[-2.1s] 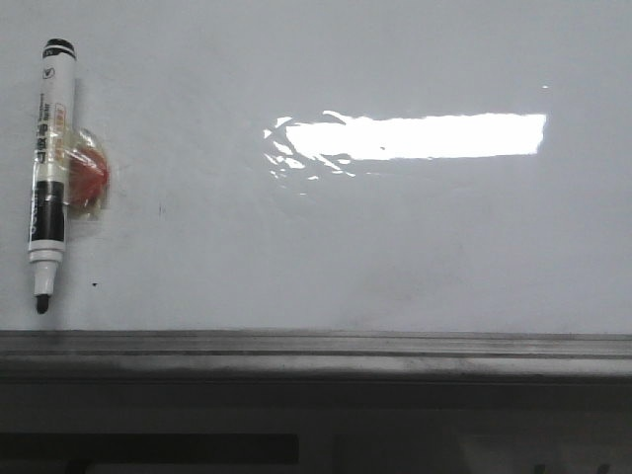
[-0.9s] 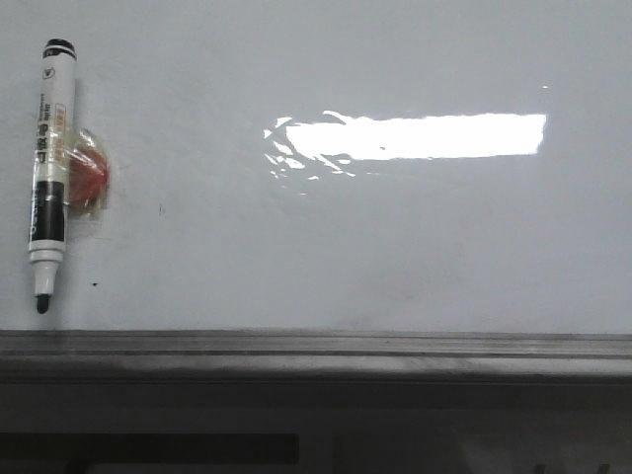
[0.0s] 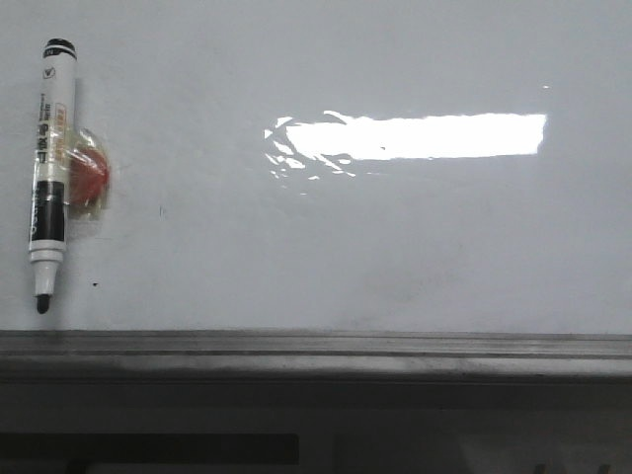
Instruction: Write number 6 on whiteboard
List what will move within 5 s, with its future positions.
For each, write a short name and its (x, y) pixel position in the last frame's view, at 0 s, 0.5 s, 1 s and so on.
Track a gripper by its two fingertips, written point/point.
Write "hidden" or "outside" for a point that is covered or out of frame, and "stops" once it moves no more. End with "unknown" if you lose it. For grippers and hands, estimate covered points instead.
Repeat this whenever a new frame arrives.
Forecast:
marker with taped red magnet: (59, 173) (59, 173) (59, 173) (59, 173) (59, 173) (59, 173) (59, 173) (59, 173) (61, 173) (90, 167) (131, 156)
left gripper: outside outside outside outside outside outside outside outside (99, 206)/(59, 211) (121, 207)/(82, 203) (141, 212)/(106, 192)

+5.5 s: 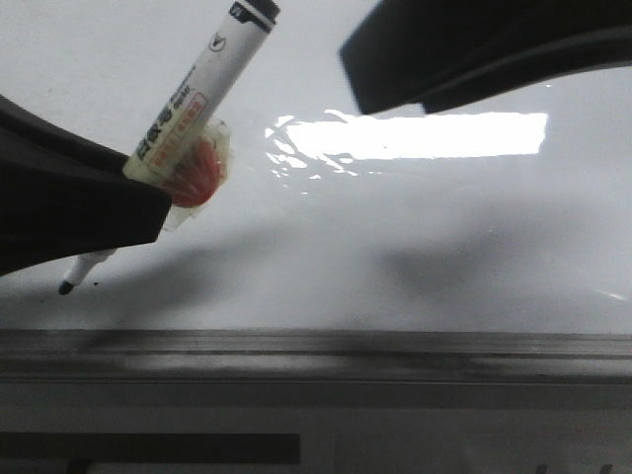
marker with taped red magnet: (172, 146) (175, 149) (180, 152) (234, 91) (294, 36) (300, 90) (273, 78) (195, 60) (180, 79) (140, 109) (91, 141)
left gripper: (162, 217)/(130, 182) (170, 222)/(136, 183) (179, 225)/(143, 177) (189, 224)/(151, 156) outside outside outside (87, 131)/(51, 71) (159, 177)/(119, 132) (144, 193)/(103, 171) (104, 200)/(62, 203)
right gripper: (353, 82)/(420, 93) (238, 82)/(303, 91) (150, 83)/(212, 90) (160, 86)/(220, 94) outside (290, 24)/(330, 40) outside outside (162, 0)/(223, 6) (204, 8)/(250, 8) (256, 18)/(284, 11)

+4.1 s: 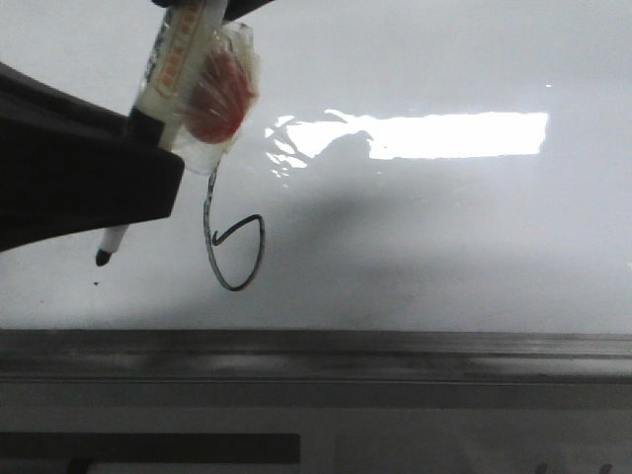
marker with taped red magnet: (180, 84) (130, 116) (81, 147) (76, 151) (73, 154) stops
left gripper: (176, 188)/(135, 146) (136, 195)/(95, 178) (96, 201)/(54, 209) (97, 172)/(40, 199) (96, 142)/(24, 188) outside outside outside outside outside outside
right gripper: (162, 0)/(223, 6) (214, 10)/(257, 9) (267, 20)/(291, 12) (262, 21)/(287, 13) (258, 20)/(282, 12) outside outside outside outside outside outside

